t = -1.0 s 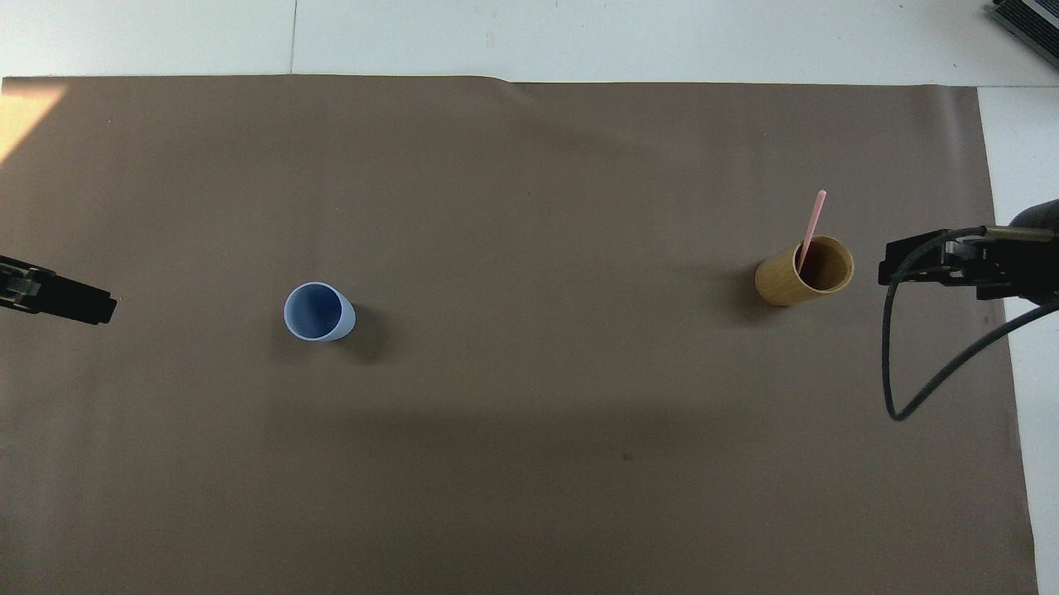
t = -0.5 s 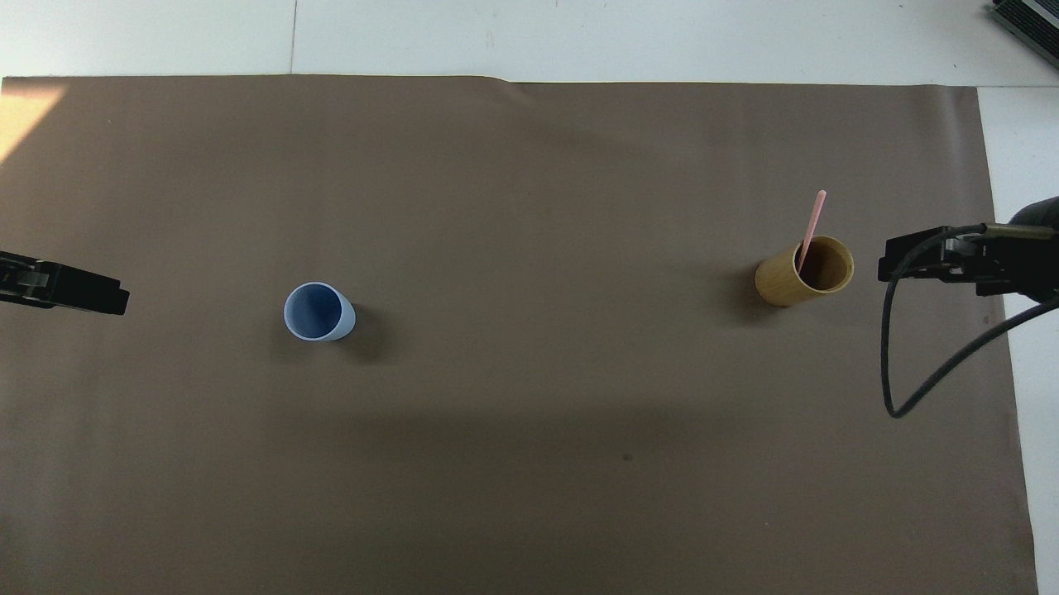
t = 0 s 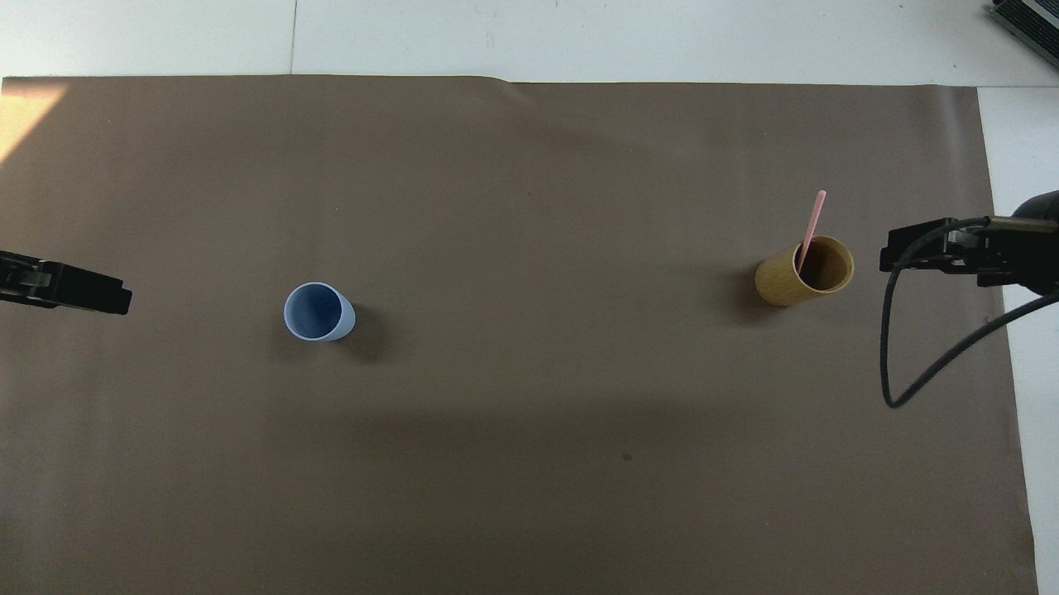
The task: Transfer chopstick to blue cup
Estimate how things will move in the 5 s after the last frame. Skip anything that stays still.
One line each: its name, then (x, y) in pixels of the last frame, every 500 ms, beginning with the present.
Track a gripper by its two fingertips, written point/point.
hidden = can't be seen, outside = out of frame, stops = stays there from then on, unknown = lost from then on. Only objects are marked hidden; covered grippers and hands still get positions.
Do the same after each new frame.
blue cup: (319, 312) (319, 312) (319, 312) (319, 312) (320, 312) (322, 312) (338, 293) (491, 300) (553, 310) (567, 307) (569, 306)
pink chopstick: (809, 236) (809, 236) (809, 236) (809, 238) (810, 245) (832, 249) (864, 253) (864, 244) (861, 243) (841, 244) (802, 249)
robot's left gripper: (117, 300)/(19, 287) (121, 309)/(24, 296) (197, 299)/(114, 297) (280, 312)/(211, 317) (312, 310)/(252, 315) (296, 316)/(290, 316) (307, 293)/(304, 293) (466, 301)/(462, 302) (523, 311)/(520, 311) (540, 309)/(537, 310) (550, 301)/(522, 303)
robot's right gripper: (971, 255)/(881, 241) (902, 196)/(825, 187) (846, 190)/(780, 188) (818, 205)/(787, 207) (821, 215)/(815, 216) (852, 203)/(846, 204) (904, 204)/(896, 204) (907, 195)/(899, 196) (906, 195)/(898, 196) (891, 196)/(883, 196) (850, 200)/(842, 201)

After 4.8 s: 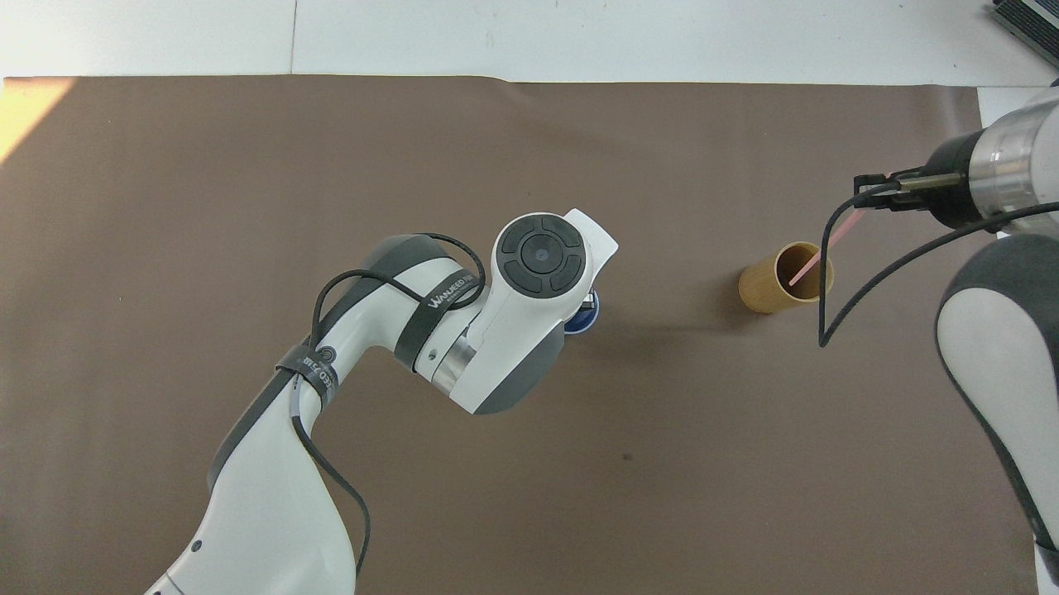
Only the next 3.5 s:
pink chopstick: (829, 245) (773, 253) (670, 269) (584, 280) (564, 296) (562, 294) (563, 282) (564, 271)
robot's left gripper: (544, 307)/(537, 307) (535, 273)/(477, 280) (386, 241)/(310, 249) (249, 261)/(170, 251) (154, 283)/(62, 267) (113, 292)/(10, 274) (119, 305)/(22, 291) (117, 311)/(21, 297)
robot's right gripper: (869, 198)/(861, 198) (785, 212)/(777, 212) (636, 235)/(629, 235) (592, 231)/(585, 231) (576, 261)/(569, 261) (585, 256)/(563, 257) (651, 234)/(578, 233) (885, 229)/(800, 207)

